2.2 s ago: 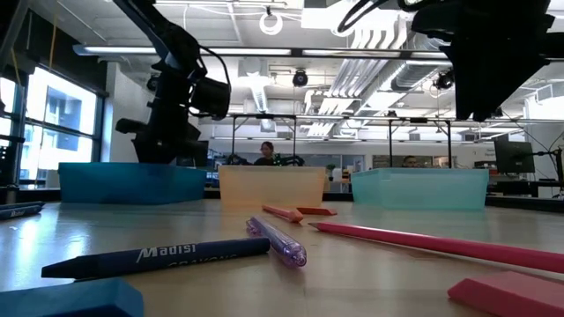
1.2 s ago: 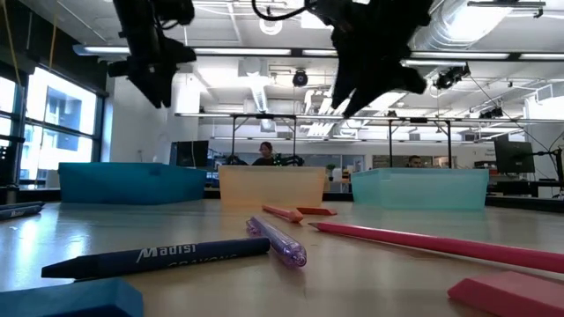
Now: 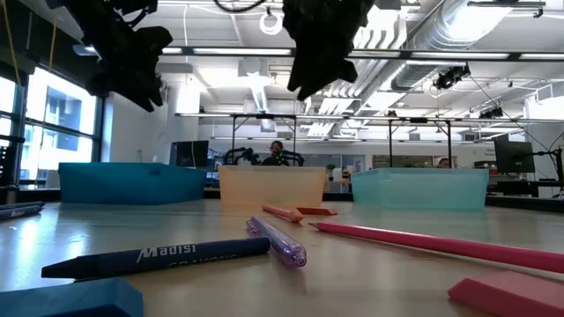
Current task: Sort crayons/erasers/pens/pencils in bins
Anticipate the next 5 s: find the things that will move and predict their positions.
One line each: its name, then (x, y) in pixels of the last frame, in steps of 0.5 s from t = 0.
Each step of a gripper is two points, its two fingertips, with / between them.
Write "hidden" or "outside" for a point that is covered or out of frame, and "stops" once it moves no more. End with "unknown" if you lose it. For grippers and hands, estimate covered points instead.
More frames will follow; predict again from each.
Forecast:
small red eraser: (316, 211) (316, 211) (316, 211) (316, 211) (316, 211) (321, 211) (320, 203) (304, 162) (267, 126) (284, 157) hidden
robot's right gripper: (293, 92)/(301, 100) (307, 147)/(321, 154) (312, 186)/(329, 188) (311, 206)/(329, 205) (314, 216)/(332, 214) (328, 217)/(333, 217) (331, 213)/(334, 212) (307, 157)/(310, 159) (263, 119)/(266, 121) (279, 149)/(282, 150) (284, 173)/(286, 173)

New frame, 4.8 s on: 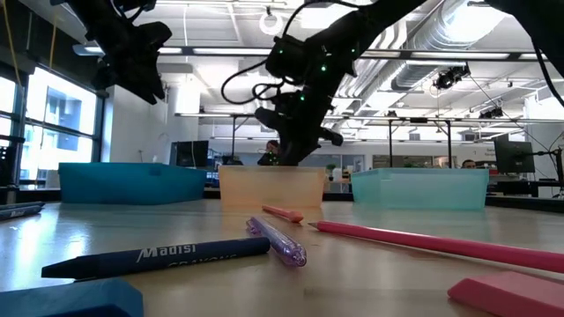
robot's left gripper: (156, 103)/(162, 98) (159, 102)/(165, 97) (152, 107)/(161, 101) (124, 112)/(141, 102) (85, 129)/(108, 120) (62, 152)/(90, 145) (25, 174)/(62, 167) outside/(37, 195) outside/(3, 223) outside outside
robot's right gripper: (282, 168)/(285, 169) (286, 180)/(290, 181) (282, 180)/(295, 181) (287, 155)/(297, 157) (295, 153)/(303, 155) (294, 153)/(302, 154) (295, 153)/(303, 155) (295, 153)/(303, 155) (296, 154)/(304, 155) (301, 141)/(308, 143) (311, 104)/(318, 107)

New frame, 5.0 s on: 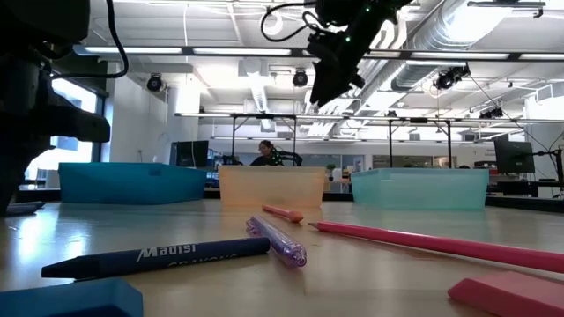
dark crayon with white lettering: (12, 210) (94, 157) (176, 104) (232, 62) (252, 42) (260, 34) (260, 34) (271, 53) (318, 100) (375, 130) (389, 157)
robot's left gripper: outside (62, 184)/(64, 183) (178, 108)/(179, 107) (238, 65)/(239, 64) (256, 41)/(256, 40) (262, 35)/(262, 34) (263, 36)/(263, 35) (261, 43)/(263, 34) (250, 70)/(254, 61) (250, 72)/(254, 63) (249, 75)/(254, 66)
robot's right gripper: (311, 104)/(318, 107) (307, 76)/(310, 87) (295, 42)/(294, 58) (280, 15)/(277, 33) (265, 6)/(263, 24) (260, 8)/(261, 24) (260, 18)/(260, 20) (264, 32)/(265, 33) (312, 91)/(312, 91) (364, 116)/(364, 116) (397, 151)/(397, 151)

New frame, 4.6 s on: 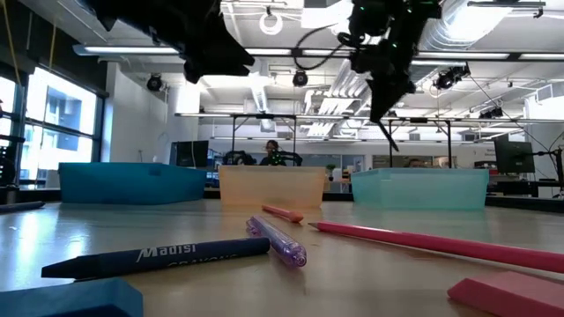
dark crayon with white lettering: (387, 135) (389, 162) (392, 190) (385, 205) stops
robot's left gripper: (250, 73)/(254, 64) (249, 75)/(254, 66) (243, 85)/(247, 77) (225, 107)/(228, 100) (208, 101)/(210, 96) (207, 104)/(210, 99) (206, 101)/(211, 90) (194, 96)/(197, 81) (181, 102)/(182, 88) stops
robot's right gripper: (373, 122)/(373, 122) (401, 159)/(401, 159) (410, 174)/(413, 174) (389, 149)/(401, 152) (367, 111)/(378, 117) (369, 57)/(383, 71) outside outside (459, 32)/(471, 55) outside outside

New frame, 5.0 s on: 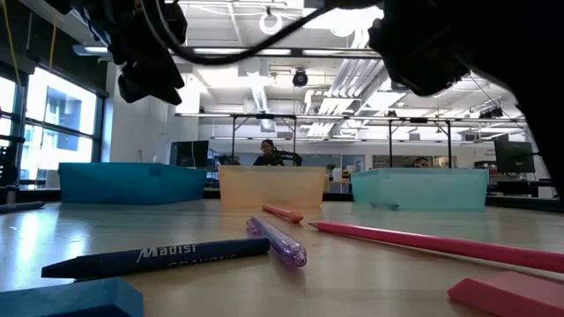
pink pencil: (448, 244) (449, 212) (450, 181) (464, 103) (506, 48) (553, 36) hidden hidden hidden hidden hidden
robot's left gripper: (180, 102)/(182, 88) (180, 102)/(182, 88) (180, 102)/(182, 88) (180, 102)/(182, 88) (180, 102)/(182, 88) (180, 102)/(182, 88) (180, 102)/(182, 88) (180, 102)/(182, 88) (180, 102)/(182, 88) (167, 118)/(170, 109) (145, 130)/(150, 122)
robot's right gripper: outside outside outside outside outside outside outside outside outside outside (556, 30)/outside

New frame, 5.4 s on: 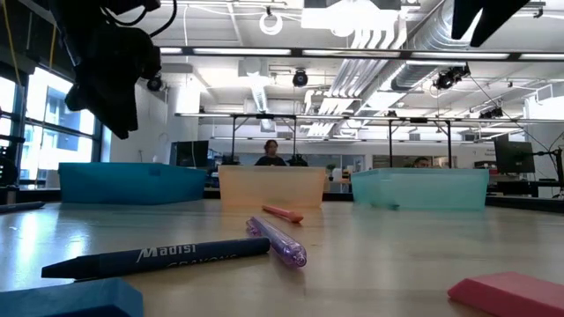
dark crayon: (18, 206) (18, 206) (18, 206) (18, 206) (18, 206) (18, 206) (17, 207) (21, 207) (32, 207) (42, 208) (71, 210)
robot's left gripper: (127, 137)/(135, 130) (102, 143)/(116, 137) (66, 173)/(86, 170) (43, 176)/(62, 178) (20, 189)/(39, 194) (7, 203)/(27, 210) (2, 207)/(24, 214) outside/(18, 217) (19, 215)/(25, 216) (30, 213)/(33, 213) (61, 211)/(63, 211)
robot's right gripper: (460, 41)/(477, 47) (440, 44)/(452, 48) (444, 47)/(453, 49) (439, 49)/(448, 51) (436, 48)/(445, 51) (436, 48)/(445, 51) (436, 48)/(444, 51) (437, 48)/(444, 50) (435, 48)/(442, 50) (435, 48)/(442, 50) (429, 46)/(436, 49)

